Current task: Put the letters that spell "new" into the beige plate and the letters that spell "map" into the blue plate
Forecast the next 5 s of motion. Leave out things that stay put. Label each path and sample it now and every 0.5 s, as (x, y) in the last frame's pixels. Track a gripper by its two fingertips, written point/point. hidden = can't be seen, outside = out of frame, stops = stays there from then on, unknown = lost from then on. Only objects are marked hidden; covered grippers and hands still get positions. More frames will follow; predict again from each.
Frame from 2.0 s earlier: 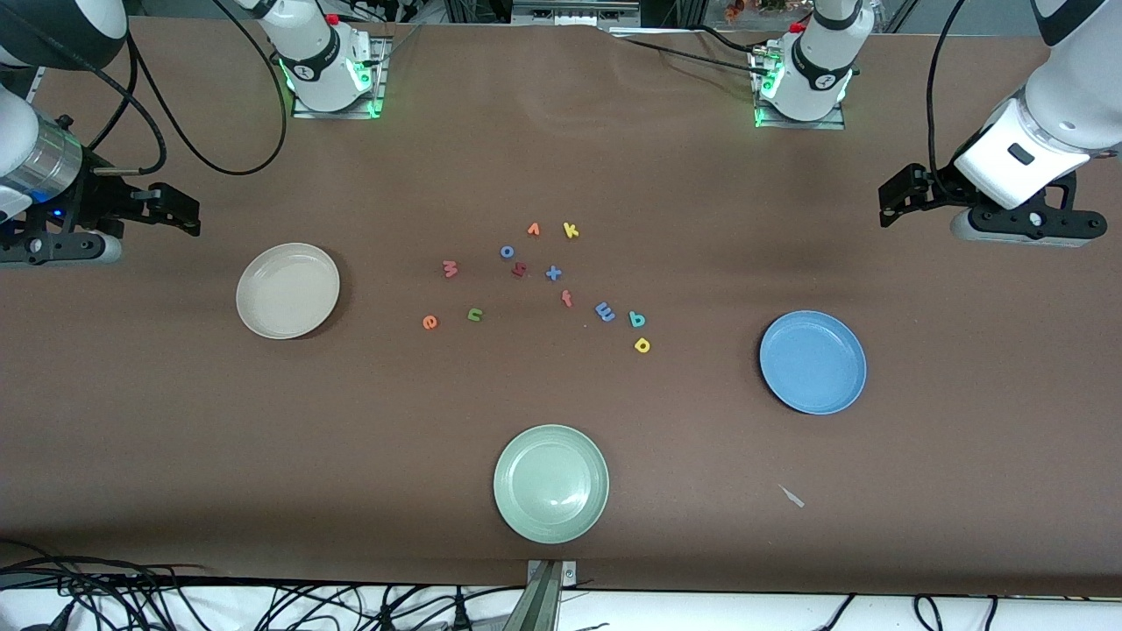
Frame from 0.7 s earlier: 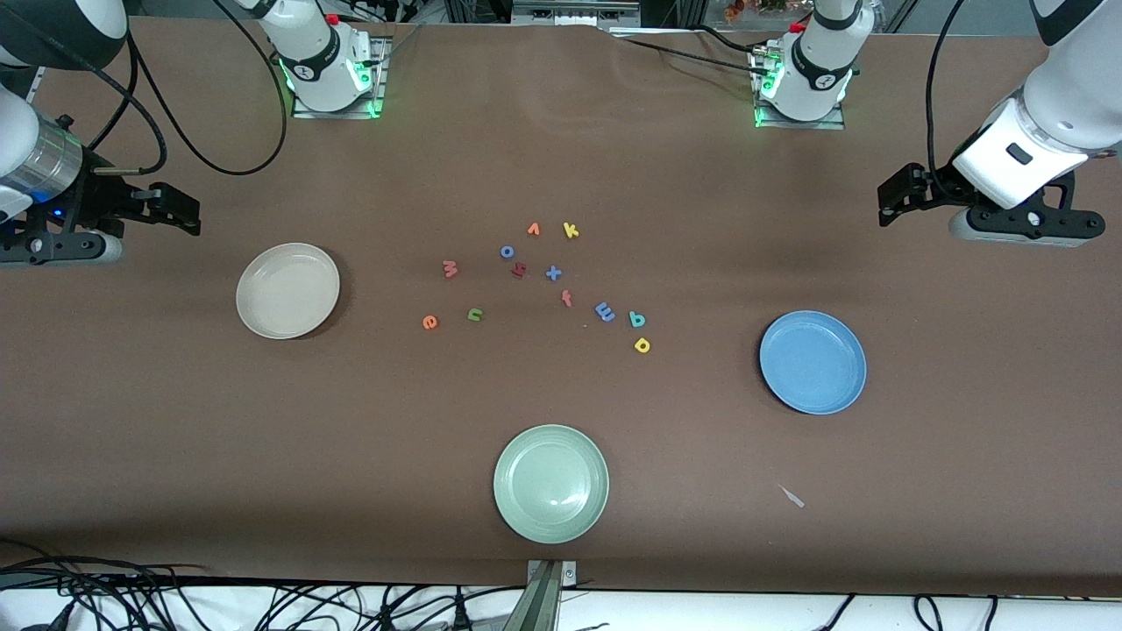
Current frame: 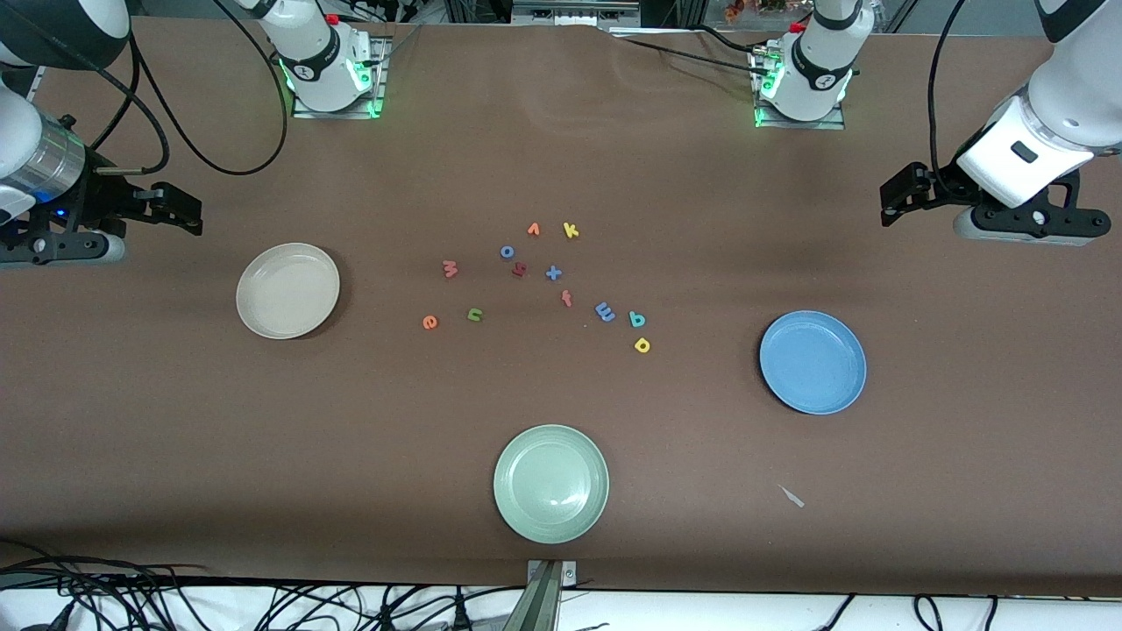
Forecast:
robot's left gripper: (885, 220)/(956, 224) (832, 236)/(899, 246) (755, 286)/(816, 290) (665, 321)/(716, 310) (640, 341)/(683, 321) (632, 351)/(663, 335) (623, 348)/(649, 336) (630, 351)/(655, 339) (635, 349)/(648, 343) (641, 348)/(654, 342) (695, 358)/(709, 352)
robot's right gripper: (140, 236)/(207, 233) (161, 242)/(224, 238) (264, 277)/(321, 264) (352, 319)/(403, 306) (394, 325)/(440, 315) (398, 322)/(442, 311) (404, 327)/(446, 316) (413, 327)/(444, 319) (418, 327)/(441, 321) (425, 325)/(442, 320) (427, 324)/(440, 321)

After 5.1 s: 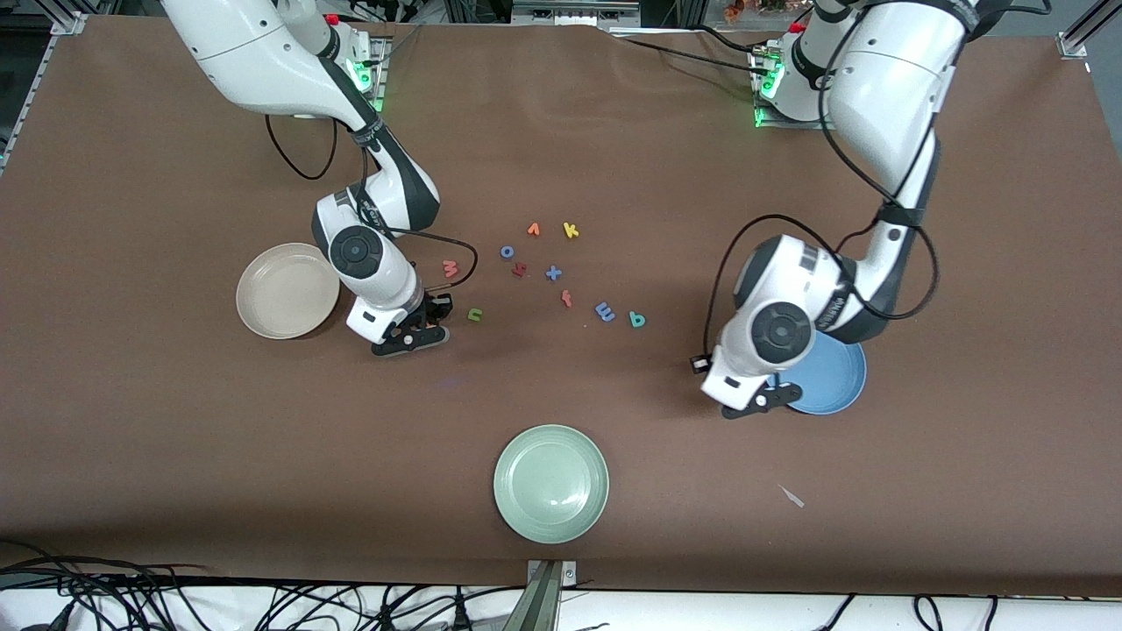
robot's left gripper: (714, 360)/(729, 356) (785, 372)/(801, 369) (765, 365)/(807, 362) (663, 325)/(710, 317) (618, 307)/(654, 304) (621, 311)/(652, 310) (628, 316)/(654, 316) (632, 317)/(648, 317) (682, 329)/(696, 330) (786, 340)/(801, 343) (791, 337)/(816, 342)
robot's right gripper: (427, 325)/(440, 322) (378, 322)/(392, 318) (314, 302)/(328, 296) (294, 298)/(324, 285) (354, 289)/(397, 272) (400, 276)/(443, 263) (432, 269)/(473, 257) (437, 271)/(475, 260) (449, 270)/(463, 266) (433, 278)/(445, 275) (344, 302)/(357, 297)

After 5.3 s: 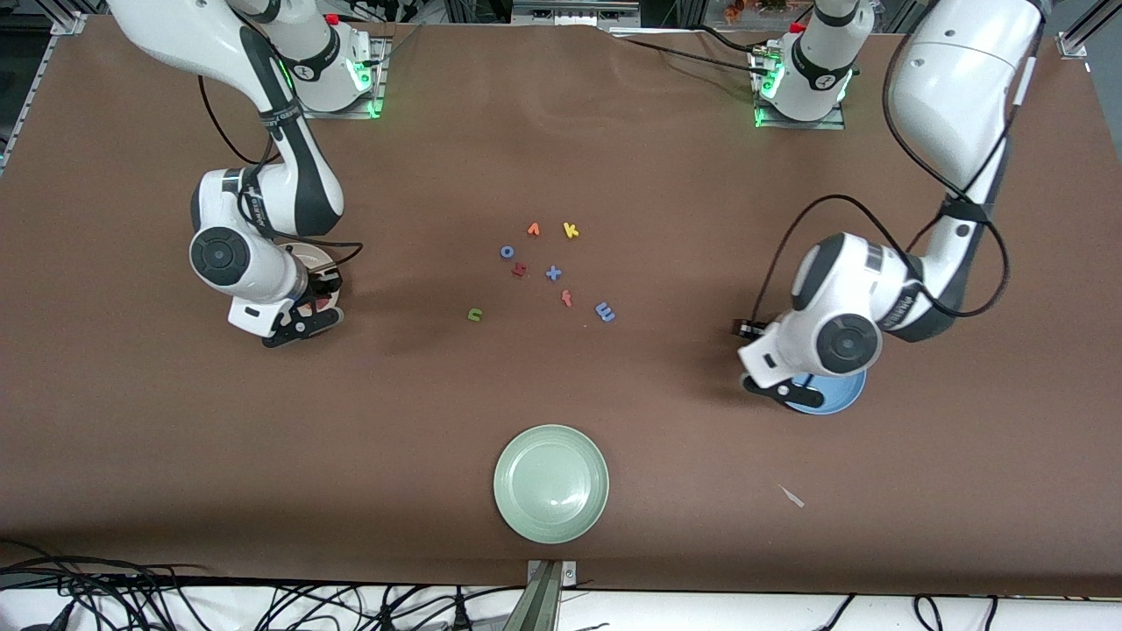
blue letter m: (605, 312) hidden hidden hidden hidden hidden hidden hidden hidden (826, 363) (826, 363)
robot's left gripper: (745, 329)/(788, 339) (638, 307)/(686, 304) (589, 309)/(630, 292) (595, 313)/(625, 299) (599, 312)/(616, 304) (613, 320)/(624, 315) (695, 331)/(708, 327) (801, 347)/(815, 348) (817, 348)/(849, 357) (825, 346)/(884, 362) (869, 312)/(937, 322)
robot's right gripper: (321, 300)/(334, 295) (296, 302)/(327, 291) (347, 302)/(394, 296) (405, 299)/(450, 304) (441, 306)/(485, 314) (450, 312)/(493, 319) (456, 312)/(494, 318) (465, 313)/(489, 317) (470, 314)/(486, 317) (471, 314)/(483, 315) (403, 314)/(417, 313)

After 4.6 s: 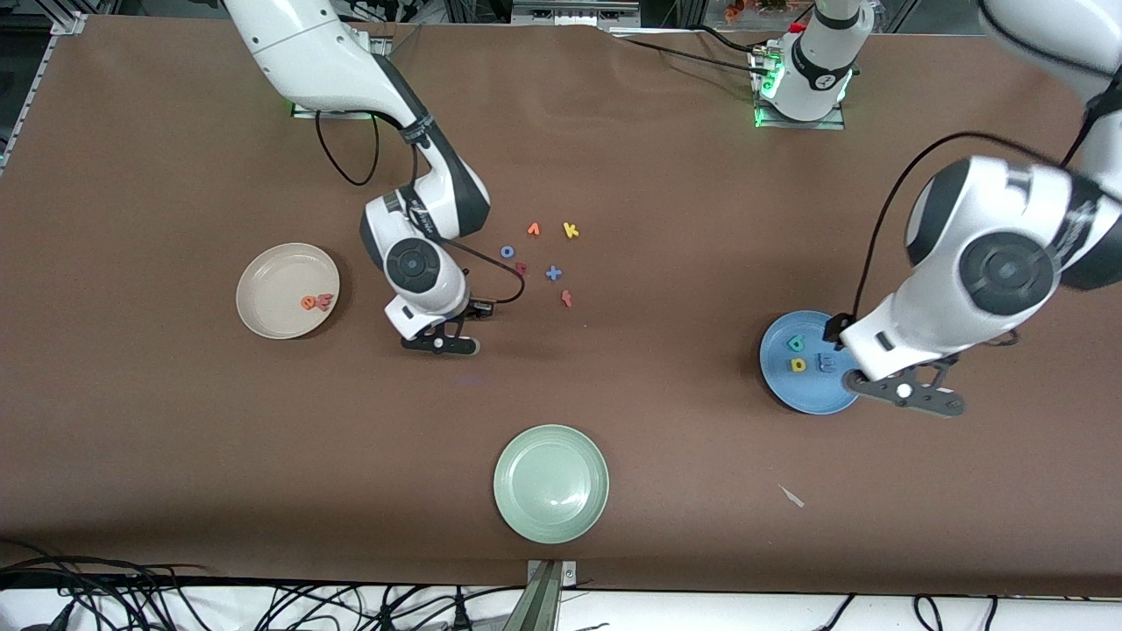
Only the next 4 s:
robot's left gripper: (842, 343)/(907, 358) (891, 299)/(958, 306) (899, 244)/(969, 249) (924, 223)/(993, 224) (929, 232)/(998, 232) (937, 232)/(1007, 231) (939, 229)/(1010, 229) (927, 226)/(999, 228) (926, 228)/(998, 229)
robot's right gripper: (462, 313)/(475, 315) (384, 309)/(398, 307) (318, 293)/(331, 289) (289, 290)/(313, 283) (260, 274)/(312, 262) (242, 259)/(299, 244) (192, 246)/(253, 230) (147, 231)/(212, 218) (146, 231)/(211, 218)

